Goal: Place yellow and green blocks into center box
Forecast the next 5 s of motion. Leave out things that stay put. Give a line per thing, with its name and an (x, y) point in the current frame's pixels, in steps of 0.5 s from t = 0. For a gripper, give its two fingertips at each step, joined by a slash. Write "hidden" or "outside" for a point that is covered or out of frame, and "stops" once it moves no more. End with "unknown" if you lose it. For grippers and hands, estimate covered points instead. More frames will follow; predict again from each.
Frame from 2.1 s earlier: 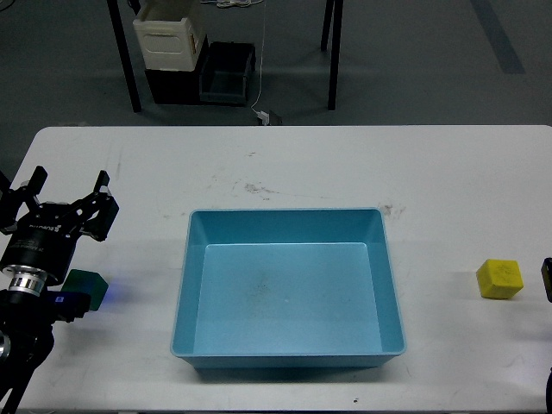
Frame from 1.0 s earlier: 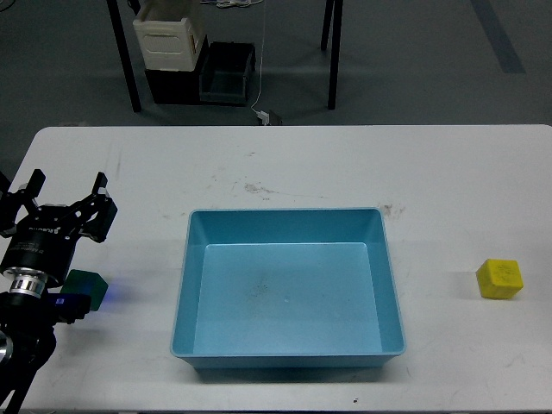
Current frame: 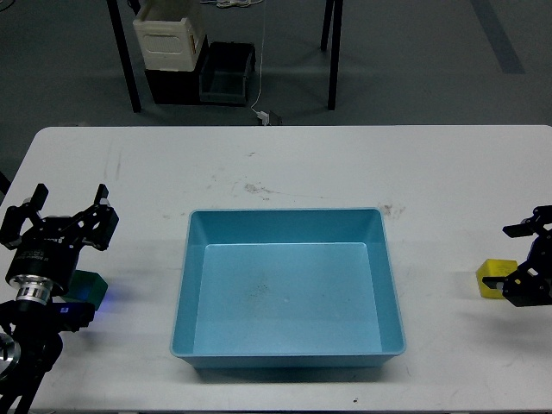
yellow block: (499, 279) (499, 279) (499, 279) (469, 255) (410, 199) (355, 233) (327, 281) (319, 294) stops
robot's left gripper: (50, 185)/(106, 187) (53, 188)/(108, 189) (53, 191)/(108, 192) (52, 192)/(107, 192) (48, 189)/(103, 189) (37, 180)/(93, 180) (29, 153)/(86, 167) outside/(28, 110) outside (18, 44)/outside (43, 207)/(2, 176)
robot's right gripper: (487, 283)/(505, 237) (479, 287)/(496, 245) (483, 295)/(497, 262) (488, 273)/(490, 267) (412, 175)/(414, 167) (335, 262)/(335, 249) (309, 299)/(317, 253) (257, 216)/(280, 180) (303, 70)/(319, 78) (540, 79)/(494, 119) outside/(546, 189)

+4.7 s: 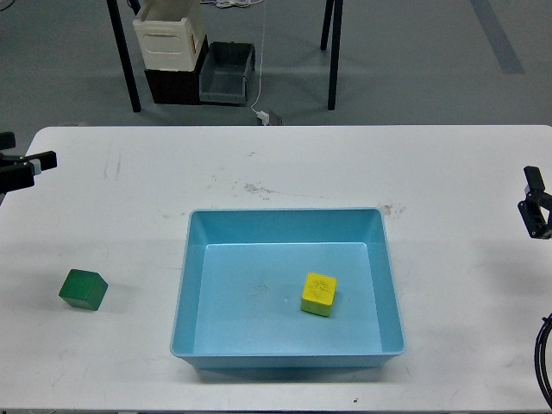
green block: (84, 290) (84, 290) (84, 290) (86, 289) (90, 290) (105, 239) (173, 185) (243, 218) (264, 270) (267, 278) (267, 279)
robot's left gripper: (47, 149)/(5, 131) (50, 259)/(14, 227) (70, 302)/(39, 271) (84, 302)/(53, 272) (103, 292)/(83, 270) (101, 269)/(95, 262) (172, 148)/(166, 139) (269, 242)/(267, 226) (269, 282)/(263, 235) (306, 228)/(281, 200) (152, 45)/(192, 94)
robot's right gripper: outside/(533, 166) outside/(545, 196) outside/(543, 198) outside/(544, 200) outside/(546, 201) outside/(546, 202) outside/(546, 209) outside/(546, 211) outside/(545, 210) outside/(540, 196) outside/(508, 180)

